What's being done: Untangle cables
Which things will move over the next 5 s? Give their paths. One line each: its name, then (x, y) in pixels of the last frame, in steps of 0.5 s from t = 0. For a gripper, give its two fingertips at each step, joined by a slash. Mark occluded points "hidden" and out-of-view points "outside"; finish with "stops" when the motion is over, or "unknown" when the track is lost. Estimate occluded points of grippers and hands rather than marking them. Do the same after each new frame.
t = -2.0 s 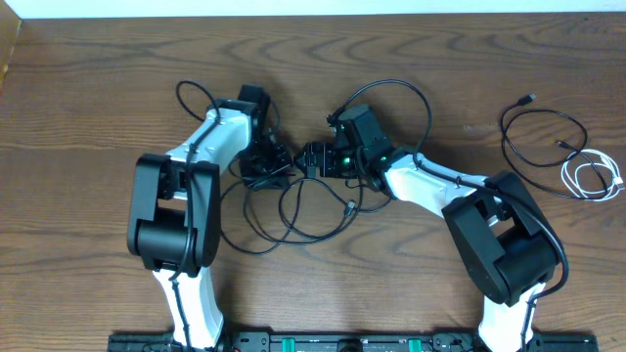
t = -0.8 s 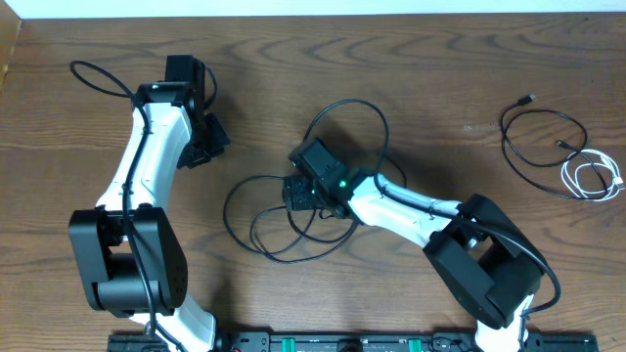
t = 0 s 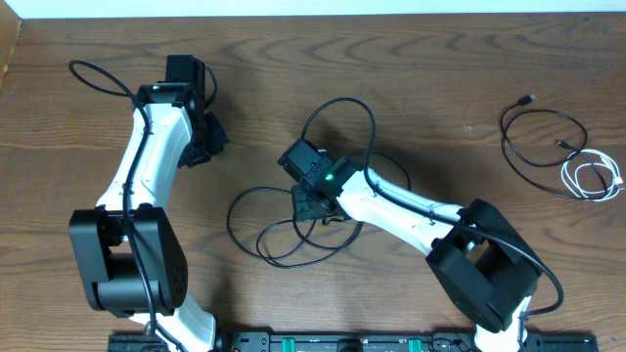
long tangled black cable: (302, 224) (304, 222) (305, 208) (306, 195) (307, 181) (310, 179) (314, 178) (316, 177) stops
robot's right gripper: (300, 208)/(322, 205) (313, 205)/(316, 204) (310, 186)/(326, 181) (321, 164)/(321, 164) (306, 143)/(315, 137) (284, 159)/(301, 150) (273, 175)/(295, 162) (292, 177)/(324, 155) (282, 183)/(320, 161) (299, 187)/(326, 178) (312, 180)/(320, 177)

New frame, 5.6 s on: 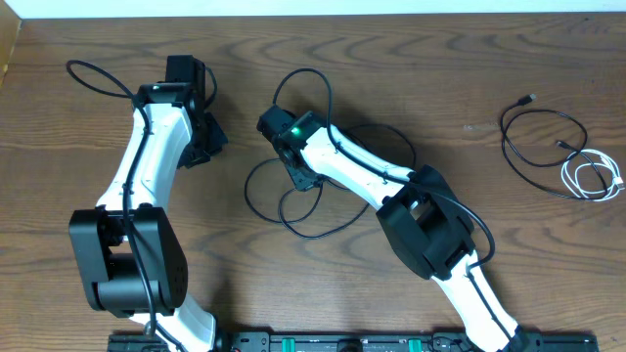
long tangled black cable: (321, 183) (321, 180) (321, 178) (322, 175) (330, 170) (335, 168) (336, 170) (335, 170) (332, 171) (325, 173) (320, 175)
robot's right gripper: (321, 174)/(321, 174) (309, 165)/(325, 154) (326, 159)/(357, 145) (327, 146)/(366, 134) (340, 141)/(368, 133) (357, 144)/(357, 143) (359, 148)/(361, 147) (353, 152)/(363, 149) (341, 150)/(355, 148) (333, 154)/(347, 151) (336, 151)/(351, 149)

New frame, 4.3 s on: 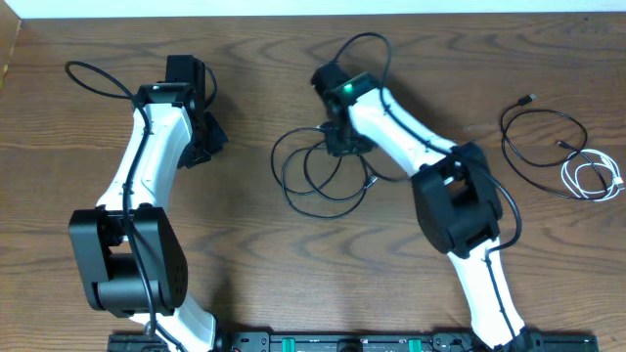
long tangled black cable: (328, 172) (320, 175) (321, 175) (327, 181) (331, 170) (335, 144) (341, 145) (340, 158) (338, 160) (341, 164) (344, 165)
robot's right gripper: (342, 151)/(356, 149) (334, 150)/(350, 147) (338, 153)/(350, 150) (347, 159)/(347, 159) (345, 129)/(345, 129) (366, 98)/(366, 98) (362, 121)/(362, 121) (345, 144)/(362, 139) (341, 155)/(364, 146) (350, 156)/(376, 146) (350, 154)/(379, 142)

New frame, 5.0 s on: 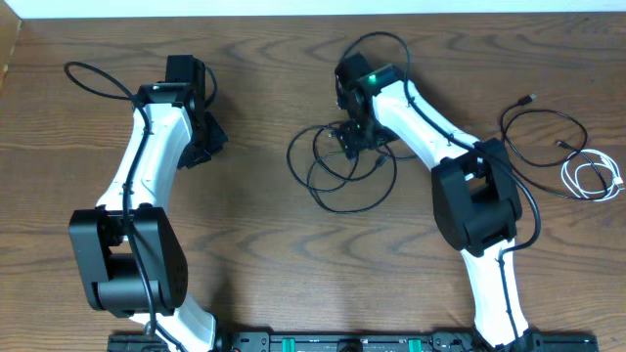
long tangled black cable: (344, 165) (344, 165) (343, 166) (351, 176) (363, 153) (375, 130) (390, 127) (405, 125) (408, 129) (407, 132) (407, 134)
robot's right gripper: (350, 154)/(379, 142) (353, 151)/(385, 136) (356, 158)/(379, 147) (369, 158)/(369, 157) (371, 142)/(371, 142) (399, 100)/(399, 100) (470, 78)/(470, 78) (436, 102)/(437, 101) (407, 116)/(424, 105) (405, 131)/(419, 108) (408, 135)/(422, 112)

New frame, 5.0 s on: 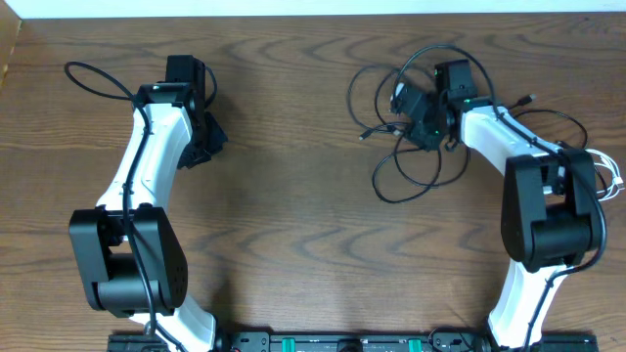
long tangled black cable: (407, 134) (405, 150) (382, 169) (383, 167) (383, 167) (381, 167) (381, 168) (378, 172) (377, 160) (380, 152) (379, 162)
robot's right gripper: (408, 135)/(422, 112) (408, 151)/(415, 144) (392, 165)/(393, 165) (387, 156)/(402, 157) (384, 156)/(398, 153) (381, 159)/(397, 141) (390, 178)/(396, 150) (400, 166)/(400, 166) (398, 122)/(398, 122) (407, 127)/(407, 127) (406, 150)/(429, 137)

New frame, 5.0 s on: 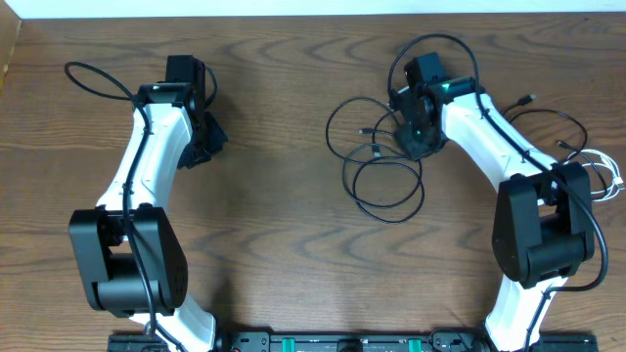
long tangled black cable: (379, 162) (378, 162) (378, 162) (378, 162) (377, 159) (399, 133) (456, 110) (515, 113) (537, 123) (537, 126) (536, 128)
robot's right gripper: (406, 150)/(429, 137) (405, 150)/(444, 129) (409, 153)/(431, 144) (416, 150)/(421, 149) (415, 138)/(415, 138) (443, 115)/(443, 115) (508, 84)/(508, 84) (596, 128)/(596, 128) (576, 121)/(620, 142) (562, 93)/(602, 113) (534, 81)/(570, 96)

